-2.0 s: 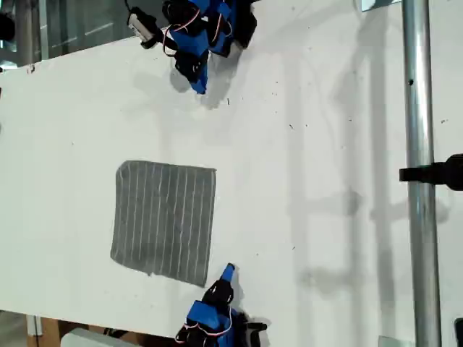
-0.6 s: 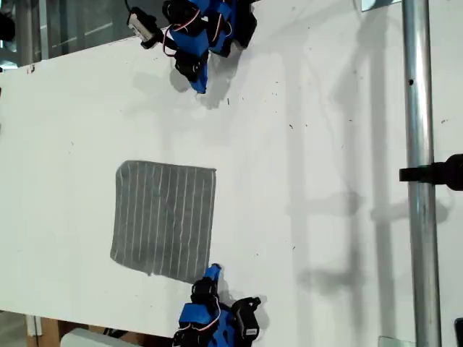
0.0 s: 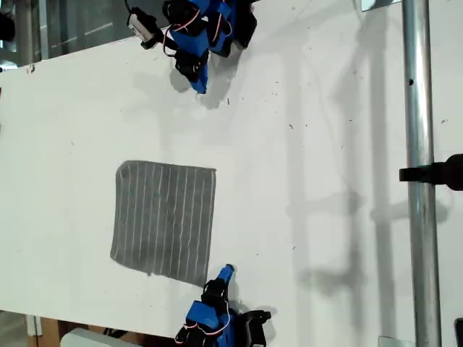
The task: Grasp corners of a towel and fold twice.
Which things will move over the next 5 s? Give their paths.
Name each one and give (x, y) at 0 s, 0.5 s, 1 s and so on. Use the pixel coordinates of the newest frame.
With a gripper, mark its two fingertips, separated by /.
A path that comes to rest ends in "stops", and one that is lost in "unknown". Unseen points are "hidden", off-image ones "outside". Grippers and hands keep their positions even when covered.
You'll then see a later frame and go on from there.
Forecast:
robot's left gripper: (230, 265)/(230, 265) (233, 265)/(233, 266) (234, 266)/(234, 266) (235, 266)/(235, 266) (235, 266)/(235, 266) (235, 266)/(235, 266) (235, 266)/(235, 266) (233, 265)/(233, 265) (215, 270)/(215, 270) (181, 279)/(181, 283) (165, 277)/(164, 295)
robot's right gripper: (203, 88)/(203, 88) (205, 92)/(205, 92) (176, 120)/(176, 120) (174, 164)/(170, 157) (189, 167)/(174, 152) (198, 172)/(185, 157) (194, 173)/(183, 159) (196, 174)/(196, 174) stops

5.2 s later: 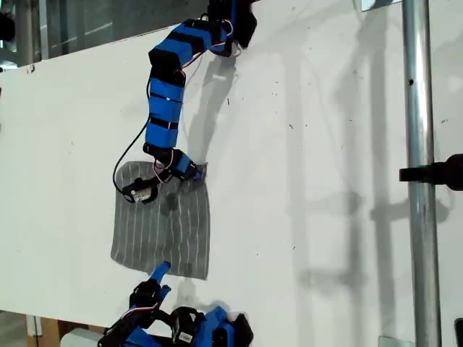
grey striped towel: (162, 218) (162, 218) (162, 218) (161, 218) (169, 216) (202, 209) (208, 206) (187, 205) (185, 204) (189, 202) (190, 202)
robot's left gripper: (166, 278)/(164, 296) (175, 275)/(173, 293) (189, 270)/(189, 288) (197, 271)/(196, 282) (194, 268)/(194, 269) (231, 264)/(231, 265) (231, 260)/(231, 260) (175, 251)/(175, 252) (163, 246)/(163, 246) (187, 252)/(187, 258) (190, 265)/(191, 279)
robot's right gripper: (196, 175)/(196, 174) (196, 175)/(196, 174) (196, 175)/(196, 174) (196, 174)/(196, 174) (202, 172)/(202, 172) (236, 157)/(236, 157) (235, 154)/(234, 153) (176, 152)/(176, 152) (172, 149)/(171, 148) (199, 152)/(198, 152) (192, 146)/(183, 131)

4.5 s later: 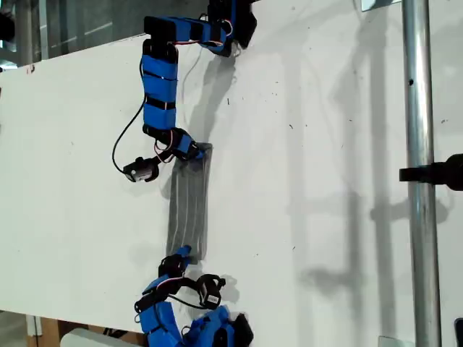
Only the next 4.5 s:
grey striped towel: (189, 202) (190, 202) (192, 202) (192, 202) (192, 202) (192, 203) (198, 164) (200, 152) (199, 161) (199, 166)
robot's left gripper: (187, 252)/(187, 258) (190, 265)/(191, 280) (194, 266)/(194, 274) (221, 258)/(221, 258) (225, 260)/(225, 260) stops
robot's right gripper: (198, 152)/(198, 152) (191, 145)/(181, 129) (184, 106)/(179, 82) (199, 94)/(206, 72) (198, 134)/(205, 111) (194, 160)/(199, 145) (197, 117)/(197, 117) (191, 115)/(192, 115) (190, 166)/(190, 164) (154, 179)/(157, 172)

